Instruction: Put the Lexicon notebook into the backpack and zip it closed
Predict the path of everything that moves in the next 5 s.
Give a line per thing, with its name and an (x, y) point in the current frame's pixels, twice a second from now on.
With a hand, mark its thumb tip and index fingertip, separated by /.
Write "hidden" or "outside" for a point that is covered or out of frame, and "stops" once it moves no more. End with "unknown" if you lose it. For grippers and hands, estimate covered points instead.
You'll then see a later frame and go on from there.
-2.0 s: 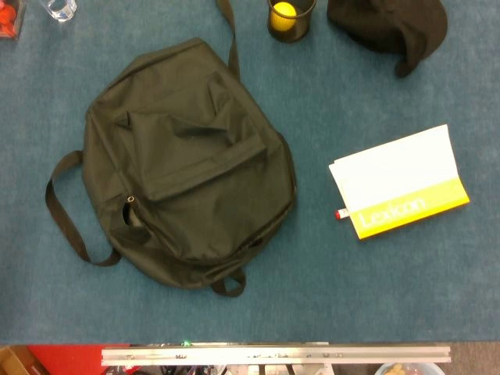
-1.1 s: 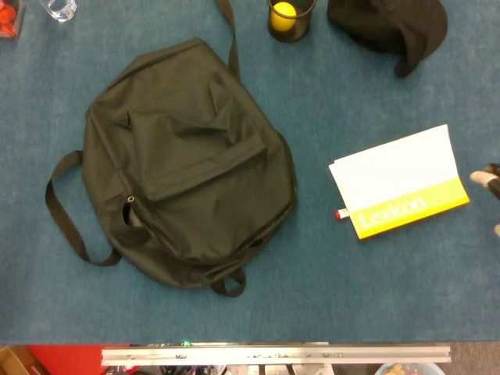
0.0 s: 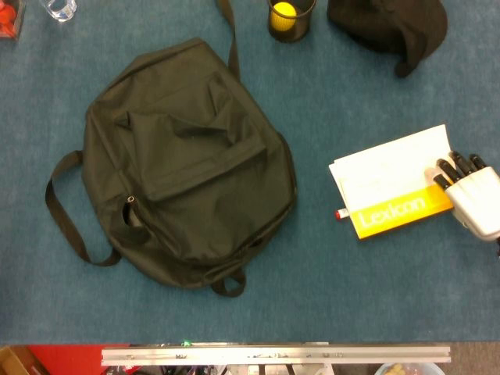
white and yellow Lexicon notebook: (398, 180) (391, 173) (381, 161) (383, 154) (399, 144) (430, 119) (461, 94) (465, 95) (473, 96) (479, 95) (483, 93)
left robot hand: outside outside outside outside (26, 222)/(40, 169) (80, 225)/(110, 175) (128, 248)/(174, 194) (154, 262)/(206, 212) (182, 269)/(230, 220) (200, 256)/(241, 199) (217, 238)/(248, 181)
right robot hand: (448, 205)/(427, 171) (434, 188)/(418, 170) (426, 170)/(417, 155) (431, 153)/(424, 136) (450, 130)/(445, 110) (484, 103)/(481, 84) (498, 83)/(498, 66) outside outside outside outside

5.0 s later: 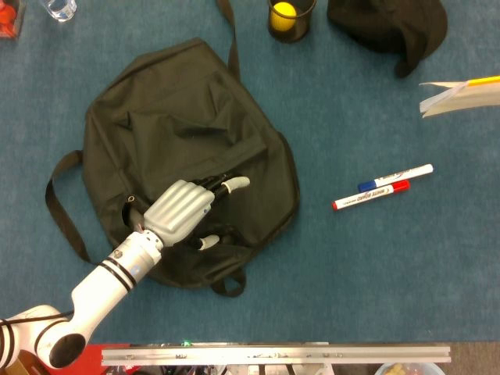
white and yellow Lexicon notebook: (483, 93) (485, 90) (488, 88) (467, 108) (431, 145) (394, 160) (371, 170) (339, 206) (328, 226) (309, 221) (293, 203)
black backpack: (188, 164) (188, 164) (188, 164) (186, 163) (184, 164) (184, 164) (184, 164) (183, 164) (183, 165) (184, 167) (197, 178)
left robot hand: (217, 238)/(248, 181) (226, 233)/(234, 218) (227, 230)/(230, 220) (214, 202)/(212, 193) (195, 181)/(187, 171) (190, 175)/(179, 165) (188, 170)/(178, 160) (188, 167)/(178, 157) (187, 168)/(176, 158) (194, 182)/(184, 171) (217, 194)/(207, 183)
right robot hand: outside outside outside (498, 99)/(498, 83) (491, 125)/(483, 112) (458, 141)/(447, 126) (426, 156)/(417, 138) (388, 193)/(378, 172) (377, 213)/(367, 193) (358, 214)/(350, 194) (344, 202)/(340, 184)

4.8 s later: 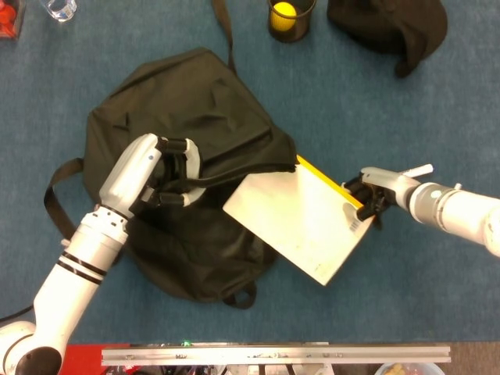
white and yellow Lexicon notebook: (298, 209) (287, 195) (263, 195) (252, 181) (247, 174) (243, 171) (240, 172) (241, 172) (245, 172) (249, 172) (255, 171)
black backpack: (191, 174) (208, 185) (212, 187) (214, 184) stops
left robot hand: (203, 188)/(192, 177) (238, 203)/(229, 192) (247, 198)/(238, 186) (245, 197)/(235, 185) (248, 198)/(237, 186) (252, 201)/(241, 190) (255, 206)/(245, 195) (256, 209)/(246, 197) (255, 209)/(245, 197) (253, 210)/(242, 198) (252, 213)/(241, 201)
right robot hand: (347, 205)/(341, 187) (340, 198)/(337, 180) (316, 201)/(315, 183) (306, 189)/(304, 171) (299, 185)/(298, 167) (295, 186)/(295, 167) (292, 190)/(294, 170) (291, 196)/(291, 171) (295, 206)/(291, 169) (311, 210)/(299, 167) (334, 207)/(311, 161)

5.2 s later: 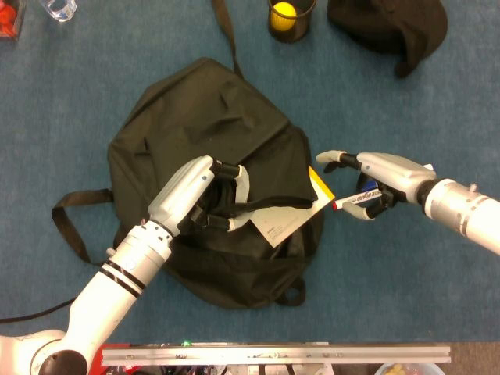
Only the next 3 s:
black backpack: (216, 182) (216, 185) (223, 190) stops
left robot hand: (252, 213)/(241, 202) (259, 251)/(284, 209) (275, 223)/(290, 152) (262, 234)/(278, 151) (189, 212)/(205, 139) (96, 188)/(103, 128) (39, 182)/(38, 124)
right robot hand: (345, 205)/(318, 159) (413, 163)/(391, 107) (439, 150)/(423, 91) (459, 145)/(445, 86) (490, 142)/(474, 95) outside outside

